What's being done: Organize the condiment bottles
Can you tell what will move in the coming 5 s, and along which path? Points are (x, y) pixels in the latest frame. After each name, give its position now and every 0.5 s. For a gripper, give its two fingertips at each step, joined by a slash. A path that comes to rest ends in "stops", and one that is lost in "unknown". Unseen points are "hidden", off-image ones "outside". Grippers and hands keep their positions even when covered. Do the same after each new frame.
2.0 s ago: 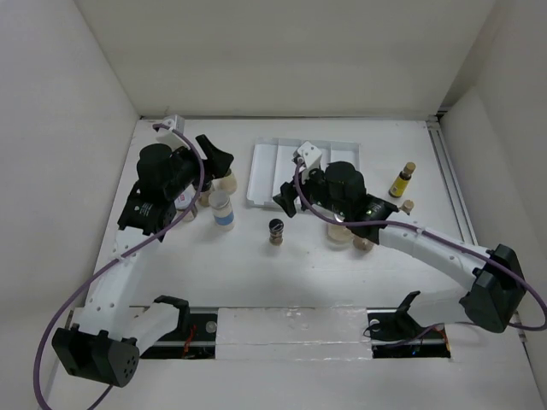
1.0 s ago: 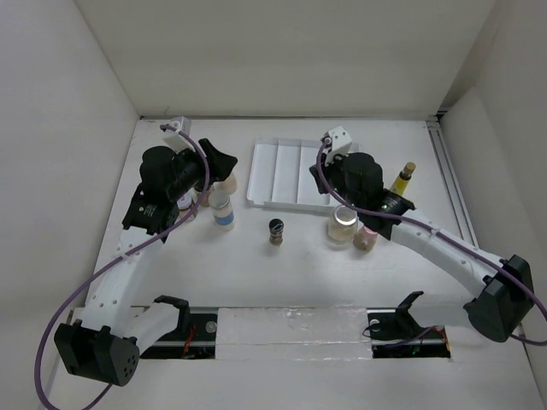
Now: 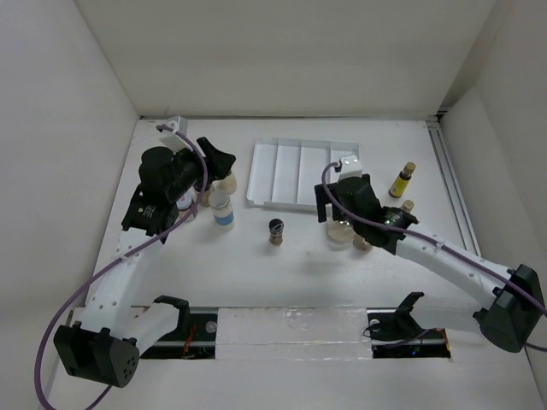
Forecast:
wide clear glass jar: (342, 225) (342, 225) (342, 225) (333, 190) (321, 158) (316, 152) stops
pink-capped shaker: (367, 235) (367, 235) (367, 235) (367, 235) (367, 235) (367, 235) (367, 235) (367, 235) (367, 235) (366, 234) (355, 200)
robot's right gripper: (319, 204)/(349, 197) (334, 212)/(363, 209) (333, 213)/(356, 210) (331, 188)/(354, 186) (311, 141)/(332, 138) (306, 143)/(325, 140) (304, 136)/(326, 132) (283, 193)/(303, 182) (353, 206)/(381, 210) (359, 221)/(379, 224) (352, 190)/(369, 191)

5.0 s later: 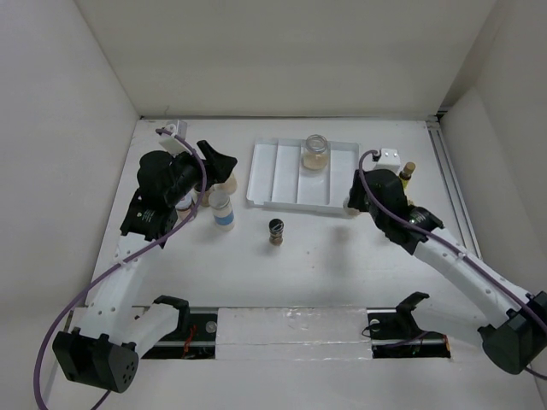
pink-capped shaker: (356, 201) (317, 173) (314, 171) (314, 171) (314, 171) (314, 171) (314, 171) (314, 171) (314, 171) hidden hidden
yellow-capped shaker: (227, 179) (227, 179) (227, 179) (227, 179) (227, 179) (227, 179) (227, 179) (270, 161) (308, 175) (311, 180) (314, 185)
robot's left gripper: (215, 160)/(235, 158) (215, 160)/(235, 158) (215, 160)/(235, 158) (215, 160)/(235, 158) (196, 163)/(216, 156) (194, 163)/(214, 156) (199, 163)/(218, 156) (200, 164)/(219, 157) stops
robot's right gripper: (352, 190)/(369, 191) (311, 165)/(325, 163) (308, 162)/(321, 160) (307, 155)/(327, 152) (248, 172)/(258, 164) (220, 180)/(230, 166) (221, 177)/(229, 168) (258, 151)/(269, 141) (306, 170)/(318, 166) (311, 179)/(324, 176) (305, 178)/(327, 173)

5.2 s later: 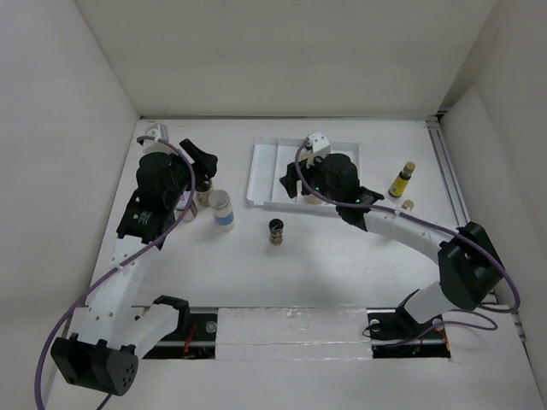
blue-label bottle: (221, 210) (221, 210) (223, 210) (272, 156) (330, 131) (347, 144) stops
slim yellow-label bottle: (402, 180) (402, 180) (402, 180) (402, 180) (402, 180) (402, 180) (402, 180) (402, 180) (402, 180) (401, 180) (391, 177)
robot's right gripper: (279, 180)/(299, 169) (216, 215)/(230, 192) (212, 211)/(222, 199) (247, 156)/(260, 144) (333, 120)/(351, 118) (338, 143)/(355, 143) (341, 138)/(357, 139) (338, 127)/(364, 128) (404, 136)/(426, 150) (405, 157)/(417, 164) (405, 159)/(413, 163)

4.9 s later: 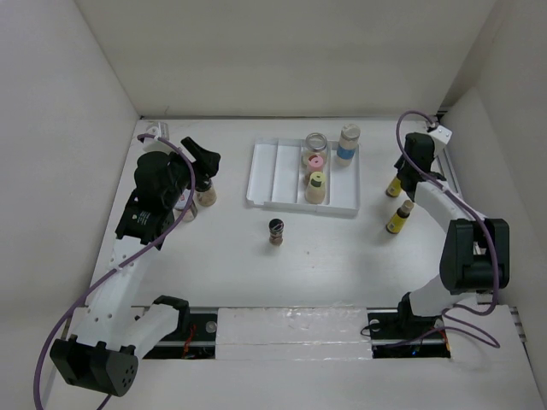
slim yellow-label bottle: (399, 179) (363, 170) (350, 163) stops
slim yellow-label bottle: (399, 217) (399, 217) (399, 217) (399, 217) (399, 217) (399, 217) (391, 209) (370, 194) (347, 183) stops
robot's left gripper: (198, 162)/(217, 154) (198, 162)/(218, 154) (197, 161)/(217, 153) (199, 161)/(218, 153) (200, 161)/(219, 153) (203, 162)/(222, 154) (204, 162)/(223, 154) (204, 162)/(223, 154) (204, 162)/(223, 154) (203, 162)/(222, 154) (193, 160)/(199, 156)
robot's right gripper: (407, 160)/(414, 164) (368, 145)/(376, 147) (351, 141)/(359, 142) (343, 133)/(363, 136) (386, 163)/(407, 173) (402, 198)/(420, 209) (403, 195)/(411, 200) (361, 163)/(371, 166) (348, 166)/(357, 167) (340, 159)/(363, 162) (261, 161)/(265, 159)

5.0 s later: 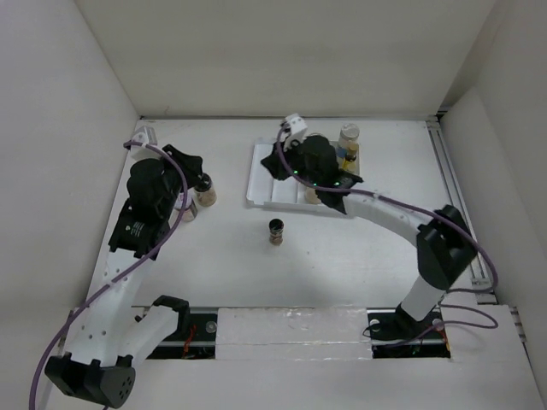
bottle with black domed cap: (204, 190) (204, 187) (203, 185) (206, 188) (228, 178) (262, 158) (290, 141) (289, 144) stops
robot's left gripper: (193, 160)/(199, 156) (179, 163)/(201, 150) (180, 162)/(200, 151) (183, 162)/(203, 151) (184, 162)/(203, 152) (188, 161)/(208, 151) (192, 160)/(212, 151) (192, 159)/(212, 150) (193, 158)/(206, 151) (173, 160)/(194, 148) (168, 161)/(190, 148)
robot's right gripper: (261, 161)/(264, 159) (199, 190)/(210, 178) (191, 178)/(206, 167) (196, 166)/(201, 163) (218, 152)/(224, 149) (277, 115)/(284, 115) (289, 121)/(296, 121) (283, 127)/(296, 125) (273, 125)/(273, 125) (194, 198)/(210, 182) (172, 208)/(188, 190)

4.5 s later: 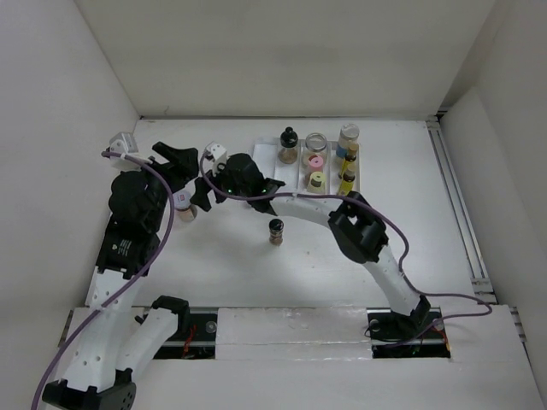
white-lidded sauce jar: (185, 206) (185, 206) (192, 197) (232, 152) (260, 137) (261, 147) (263, 154) stops
robot's left gripper: (172, 160)/(194, 148) (168, 161)/(189, 148) (167, 161)/(188, 149) (165, 161)/(186, 149) (173, 160)/(193, 149) (175, 160)/(196, 148) (177, 160)/(197, 149) (177, 160)/(198, 149) (182, 161)/(203, 150) (188, 162)/(209, 152) (191, 162)/(211, 152)
robot's right gripper: (191, 200)/(208, 183) (171, 208)/(188, 190) (184, 207)/(198, 196) (212, 153)/(228, 145) (248, 135)/(265, 129) (252, 143)/(268, 138) (256, 151)/(273, 146) (251, 149)/(271, 143) (265, 152)/(270, 151) (255, 211)/(280, 200) (268, 220)/(280, 216)

